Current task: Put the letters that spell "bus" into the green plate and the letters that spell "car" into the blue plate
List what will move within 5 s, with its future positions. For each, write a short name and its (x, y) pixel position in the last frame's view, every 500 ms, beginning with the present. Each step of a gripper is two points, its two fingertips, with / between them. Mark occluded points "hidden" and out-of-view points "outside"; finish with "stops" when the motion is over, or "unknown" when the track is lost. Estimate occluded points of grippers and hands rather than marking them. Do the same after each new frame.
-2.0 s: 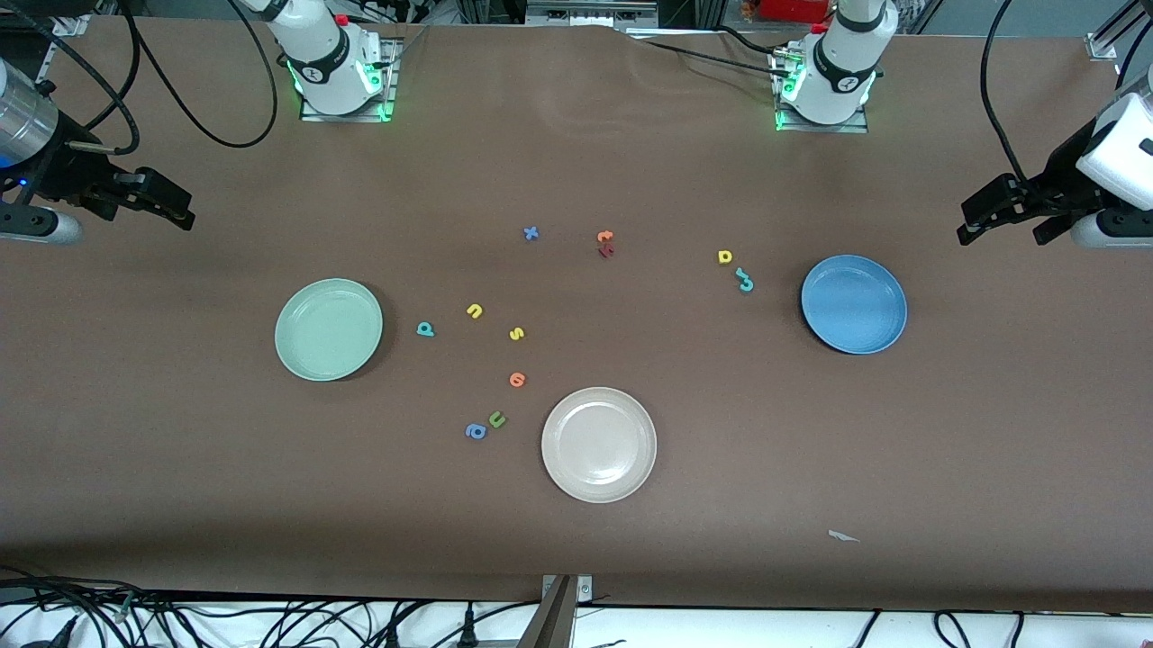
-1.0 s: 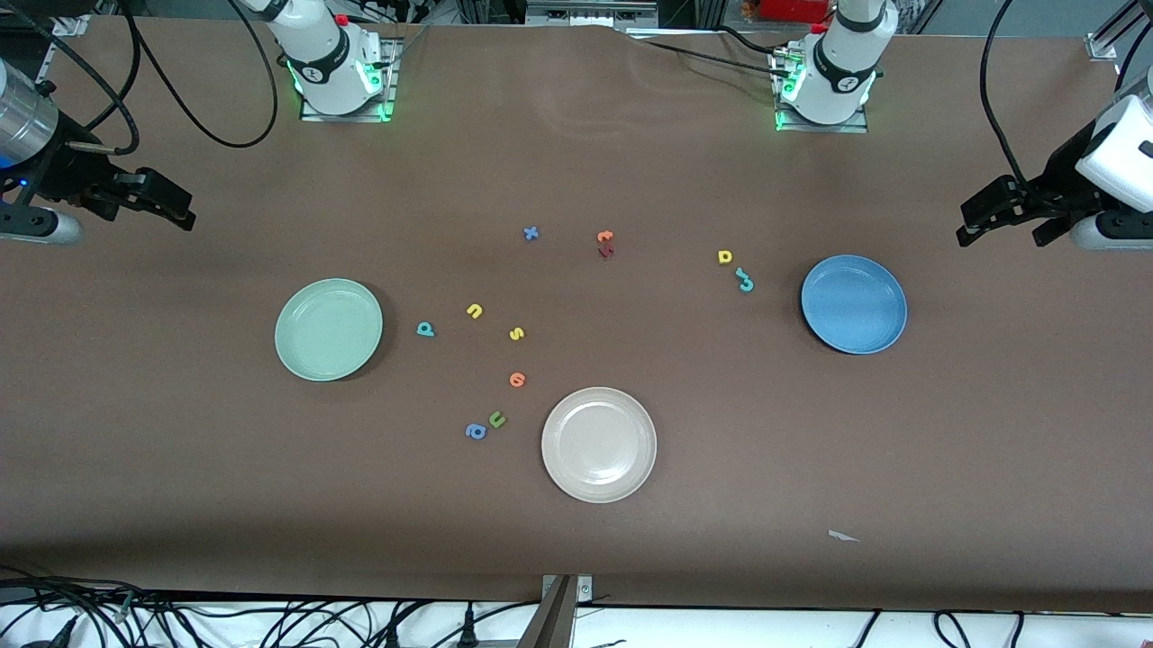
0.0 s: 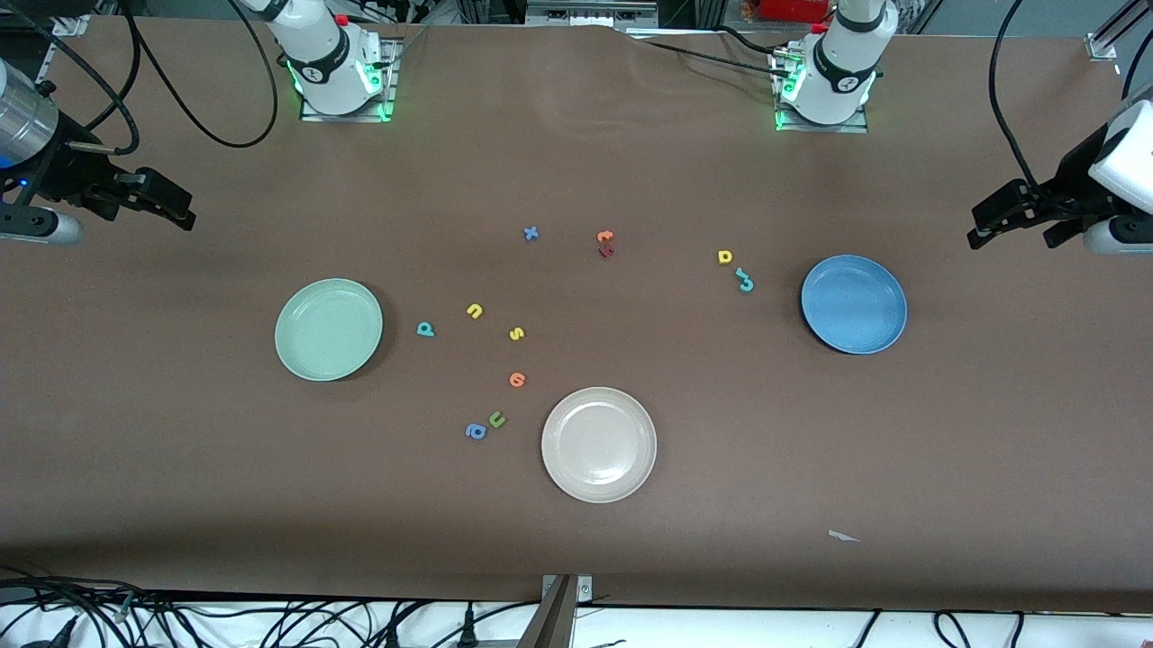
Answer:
robot's left gripper: (972, 241)/(1042, 240) (975, 251)/(1047, 248) (970, 258)/(1040, 256) (972, 259)/(1041, 256) (972, 259)/(1041, 256) (972, 259)/(1041, 256) (972, 259)/(1041, 256) (972, 259)/(1041, 256) (942, 263)/(1006, 261) (837, 304)/(889, 295) (772, 306)/(818, 293)
robot's right gripper: (119, 215)/(189, 224) (119, 215)/(189, 224) (119, 215)/(189, 224) (118, 215)/(188, 224) (114, 215)/(184, 224) (114, 214)/(183, 224) (114, 212)/(183, 222) (152, 211)/(221, 217) (234, 231)/(299, 232) (318, 303)/(373, 307) (388, 330)/(429, 339)

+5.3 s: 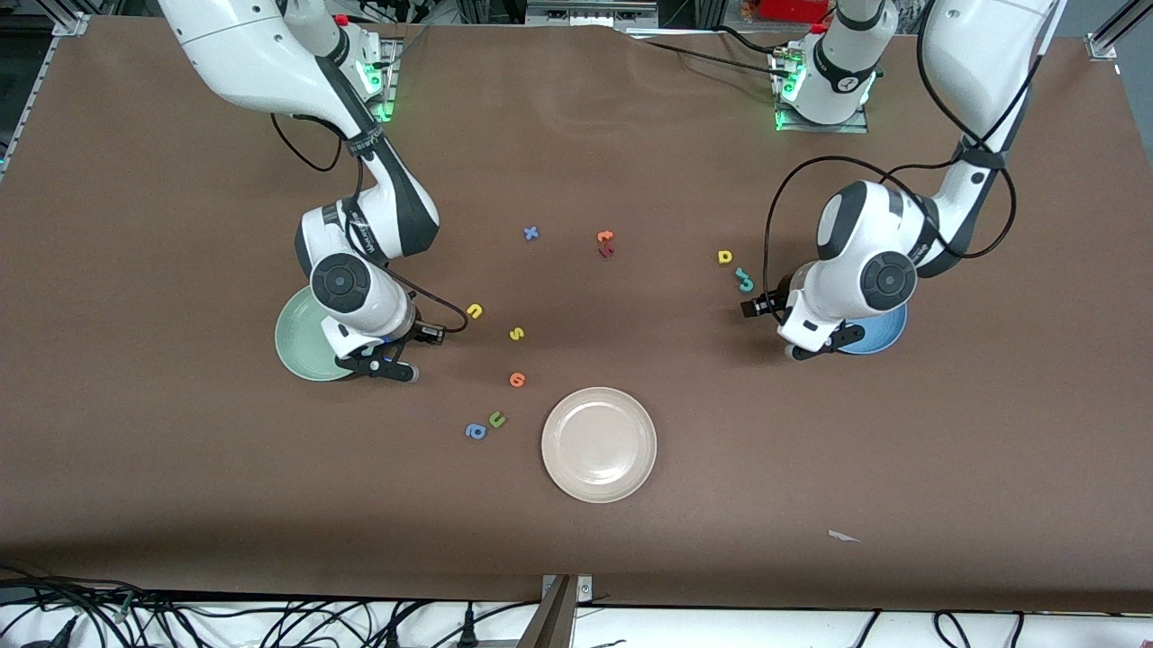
robot's left gripper: (747, 306)/(785, 294) (743, 305)/(770, 295) (733, 292)/(759, 283) (733, 292)/(757, 284) (734, 291)/(756, 284) (731, 287)/(748, 281) (732, 285)/(748, 280) (733, 285)/(747, 280) (735, 284)/(747, 281) (736, 289)/(748, 285) (773, 309)/(786, 305)
robot's right gripper: (404, 334)/(431, 340) (412, 332)/(438, 338) (413, 331)/(437, 337) (417, 333)/(433, 337) (385, 337)/(403, 339) (336, 339)/(354, 340) (325, 335)/(359, 337) (366, 321)/(413, 331) (444, 301)/(471, 314) (461, 305)/(485, 318) (464, 307)/(485, 318)

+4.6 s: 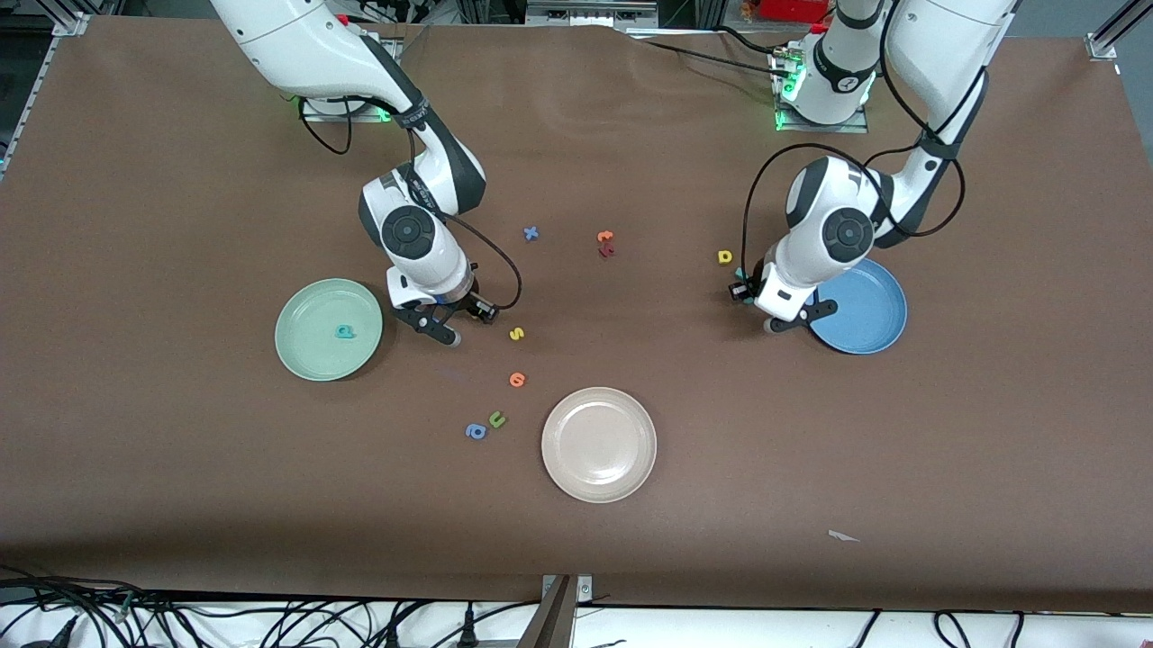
robot's left gripper: (737, 295)/(749, 291) (788, 310)/(801, 306) (878, 300)/(892, 298) (866, 309)/(882, 307) (861, 318)/(901, 314) (796, 308)/(834, 297) (739, 290)/(772, 280) (727, 278)/(754, 269) (727, 269)/(749, 264) stops
robot's right gripper: (462, 307)/(486, 319) (464, 307)/(485, 318) (469, 310)/(480, 316) (403, 309)/(416, 312) (308, 313)/(322, 314) (301, 316)/(324, 317) (304, 313)/(354, 317) (400, 301)/(444, 320) (475, 309)/(509, 337) (496, 320)/(517, 338) (511, 326)/(531, 342)

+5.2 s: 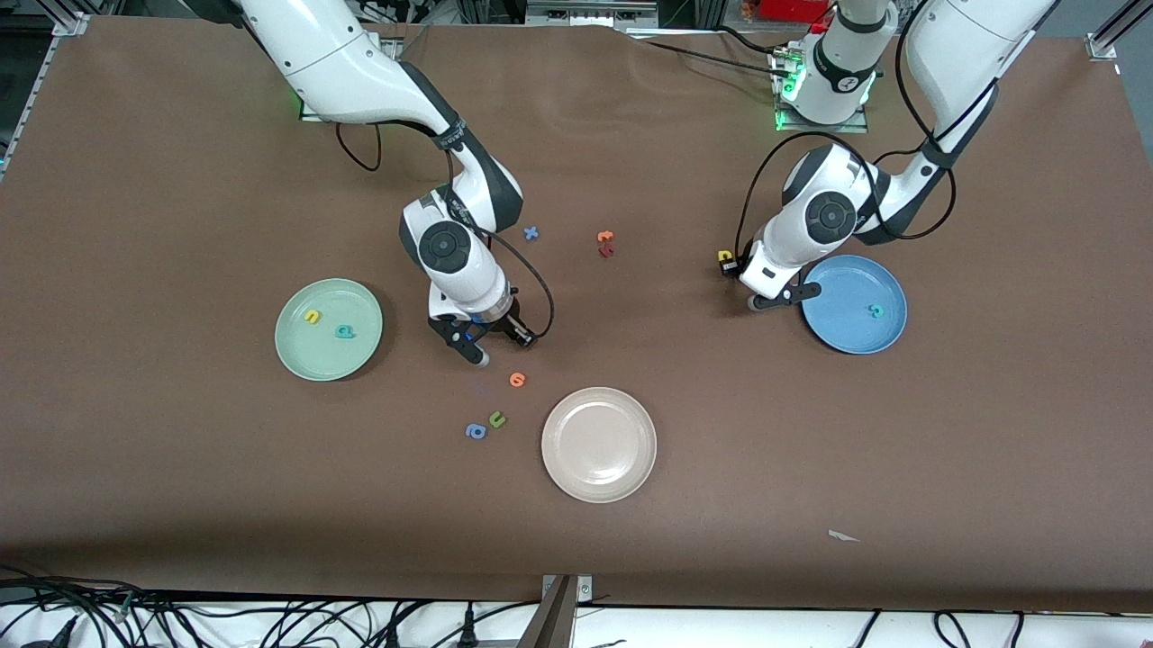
robot's left gripper: (730, 273)/(743, 270) (732, 272)/(740, 271) (732, 272)/(740, 271) (745, 282)/(752, 280) (821, 290)/(829, 288) (855, 292)/(868, 291) (819, 310)/(864, 301) (735, 277)/(780, 267) (706, 250)/(746, 243) (716, 252)/(751, 246) (715, 268)/(750, 260)
robot's right gripper: (509, 329)/(527, 345) (508, 332)/(524, 345) (513, 335)/(521, 341) (490, 334)/(498, 340) (367, 329)/(378, 332) (328, 308)/(339, 309) (311, 303)/(345, 308) (272, 295)/(328, 301) (187, 249)/(256, 255) (127, 262)/(195, 266) (120, 219)/(190, 223)

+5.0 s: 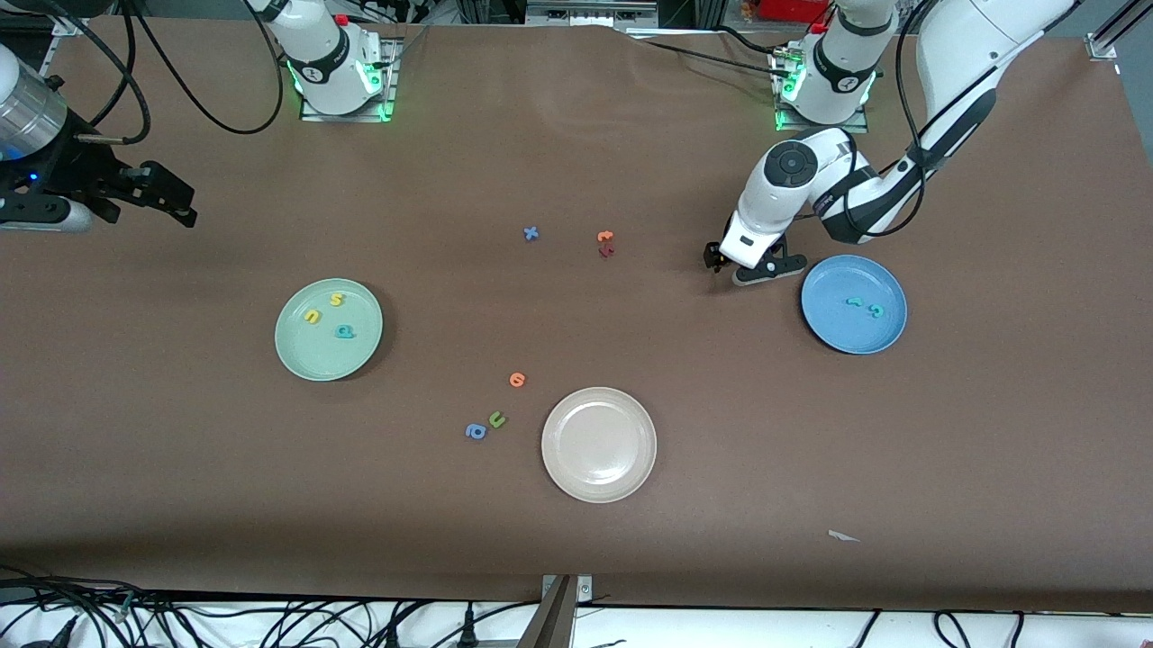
yellow letter a: hidden (724, 256) (724, 256) (724, 256) hidden hidden hidden hidden (856, 302) stops
blue plate: (854, 304) (854, 304) (854, 304) (854, 304) (854, 304) (854, 304) (873, 307) stops
robot's left gripper: (715, 268)/(750, 260) (708, 265)/(740, 257) (710, 263)/(735, 257) (711, 262)/(732, 257) (714, 262)/(726, 259) (741, 287)/(753, 283) (809, 303)/(822, 300) (832, 300)/(845, 298) (861, 298)/(884, 296) (882, 312)/(932, 306) (927, 308)/(985, 304)

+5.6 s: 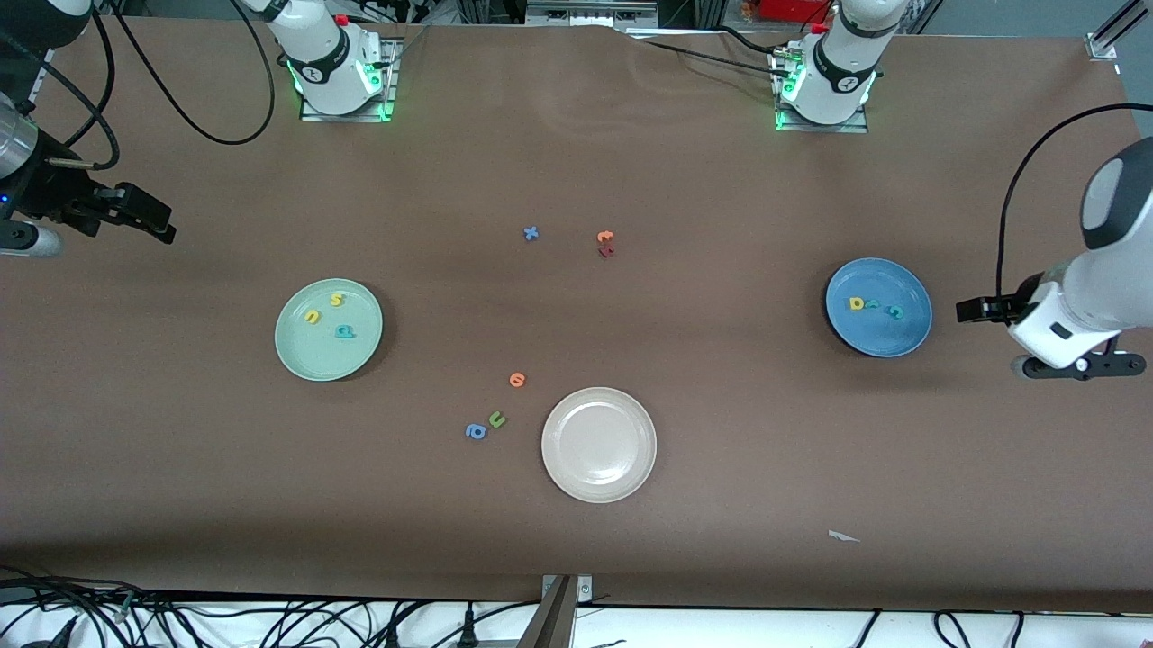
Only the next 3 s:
robot's left gripper: (965, 314)/(1031, 310) (971, 319)/(1032, 312) (950, 314)/(1012, 304) (934, 315)/(995, 306) (940, 311)/(1004, 311) stops

